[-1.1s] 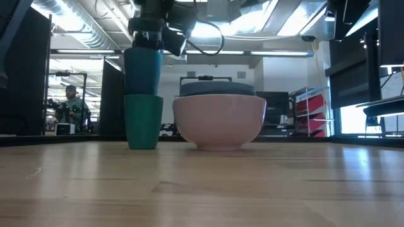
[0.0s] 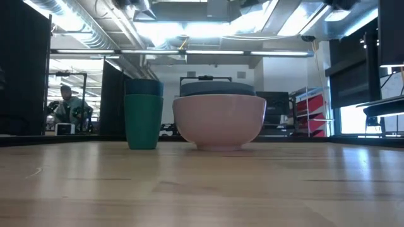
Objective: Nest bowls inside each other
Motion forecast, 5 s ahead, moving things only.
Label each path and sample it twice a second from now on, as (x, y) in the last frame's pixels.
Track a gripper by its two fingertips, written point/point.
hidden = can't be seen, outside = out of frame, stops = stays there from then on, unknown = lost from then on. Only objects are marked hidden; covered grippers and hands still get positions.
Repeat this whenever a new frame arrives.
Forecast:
robot's left gripper: (125, 14)/(125, 14) (71, 0)/(71, 0) (70, 19)/(70, 19) (91, 9)/(91, 9) (88, 5)/(88, 5) (87, 6)/(87, 6) (86, 10)/(86, 10) (86, 9)/(86, 9) (88, 7)/(88, 7) outside (102, 19)/(102, 19)
robot's right gripper: (334, 8)/(330, 15) outside (323, 2)/(323, 2) outside (313, 28)/(313, 28) (309, 57)/(309, 57) (311, 61)/(311, 62) (309, 66)/(309, 66) (309, 65)/(309, 65) (315, 51)/(314, 51) (318, 51)/(318, 51)

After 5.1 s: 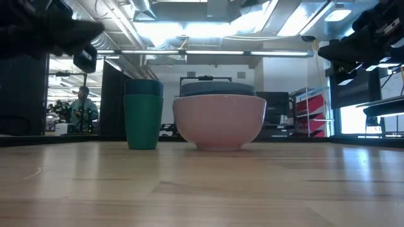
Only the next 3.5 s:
robot's left gripper: (102, 25)/(102, 25) (93, 43)/(93, 43) (93, 45)/(93, 45) stops

